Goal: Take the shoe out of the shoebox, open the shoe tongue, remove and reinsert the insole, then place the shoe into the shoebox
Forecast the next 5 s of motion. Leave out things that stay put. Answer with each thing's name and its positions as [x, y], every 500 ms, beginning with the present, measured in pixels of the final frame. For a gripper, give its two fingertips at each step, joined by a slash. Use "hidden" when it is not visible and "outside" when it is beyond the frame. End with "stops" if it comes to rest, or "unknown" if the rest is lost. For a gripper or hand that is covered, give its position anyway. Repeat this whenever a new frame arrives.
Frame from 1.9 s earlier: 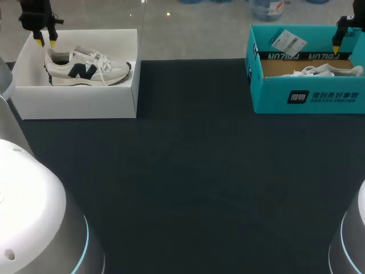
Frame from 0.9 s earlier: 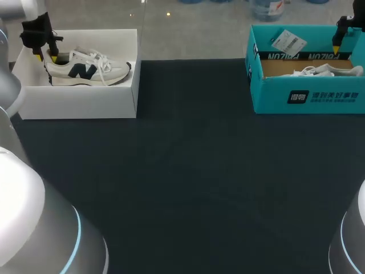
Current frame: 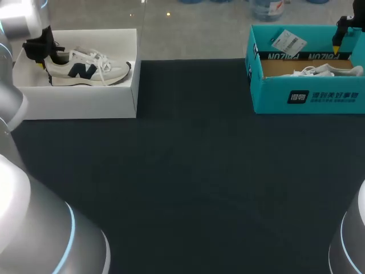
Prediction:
white sneaker with black N logo: [87, 68] [87, 66] [83, 46] [76, 23] [74, 5] [70, 0] [73, 1] [75, 1] [86, 8] [95, 15] [106, 26]
robot's left gripper: [55, 69]/[46, 68] [52, 65]/[47, 65] [47, 45]/[41, 45] [38, 21]/[32, 21] [36, 7]/[30, 7] [33, 4]/[28, 4] [33, 7]/[28, 7] [32, 9]/[26, 9] [42, 18]/[35, 18] [49, 25]/[43, 25] [59, 33]/[53, 32]

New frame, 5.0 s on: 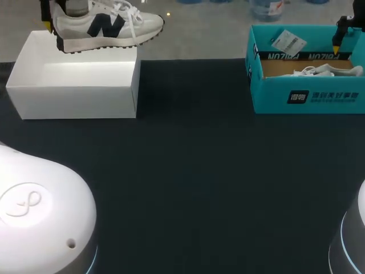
white sneaker with black N logo: [106, 26] [122, 40] [138, 54] [156, 74] [177, 97] [190, 107] [196, 113] [200, 129] [202, 142] [203, 156] [204, 164]
robot's left gripper: [59, 33]/[53, 32] [71, 40]/[65, 39] [84, 55]/[78, 54] [101, 74]/[94, 73] [123, 100]/[117, 99] [137, 110]/[130, 109] [145, 113]/[138, 112] [149, 138]/[142, 137] [154, 159]/[149, 158] [156, 165]/[151, 164] [167, 156]/[144, 155]

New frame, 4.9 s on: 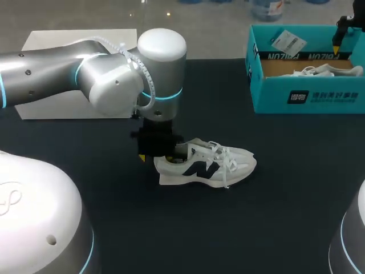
robot's left gripper: [165, 161]/[147, 160] [166, 135]/[135, 140] [149, 119]/[121, 132] [147, 117]/[120, 131] [127, 107]/[108, 128] [115, 112]/[106, 135] [115, 113]/[108, 137] [118, 125]/[116, 147] [118, 135]/[117, 158] [123, 140]/[123, 163] [138, 150]/[141, 173]

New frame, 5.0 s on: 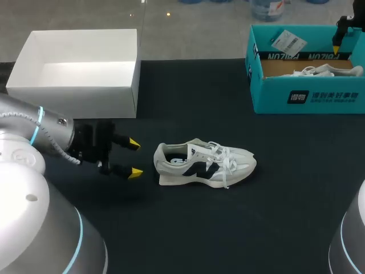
robot's left gripper: [138, 150]/[141, 173] [153, 152]/[156, 174] [160, 154]/[161, 176] [166, 158]/[167, 179] [170, 159]/[172, 179] stops
robot's right gripper: [336, 53]/outside [336, 53]/outside [336, 53]/outside [336, 53]/outside [336, 53]/outside [336, 53]/outside [336, 53]/outside [321, 55]/[350, 58] [289, 63]/[318, 67] [274, 70]/[303, 74] [273, 69]/[303, 74]

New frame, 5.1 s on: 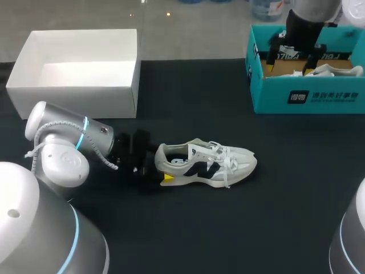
robot's right gripper: [271, 71]/[301, 74] [238, 82]/[267, 84] [221, 97]/[252, 100] [220, 100]/[251, 103] [215, 110]/[245, 113] [196, 136]/[228, 141] [182, 148]/[213, 151] [183, 155]/[213, 156] [193, 157]/[217, 157] [205, 151]/[209, 151] [220, 147]/[221, 147]

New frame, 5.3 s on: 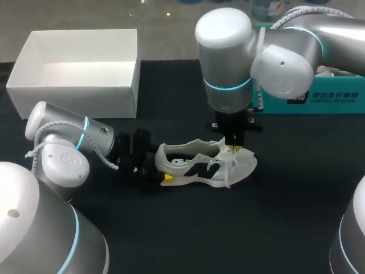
robot's right gripper: [235, 150]/[236, 150] [253, 155]/[254, 155] [250, 158]/[259, 160] [230, 142]/[260, 147] [214, 131]/[242, 126] [212, 137]/[234, 123] [211, 135]/[232, 120] [221, 130]/[227, 115] [223, 122]/[224, 122] [212, 125]/[212, 125] [199, 140]/[199, 140]

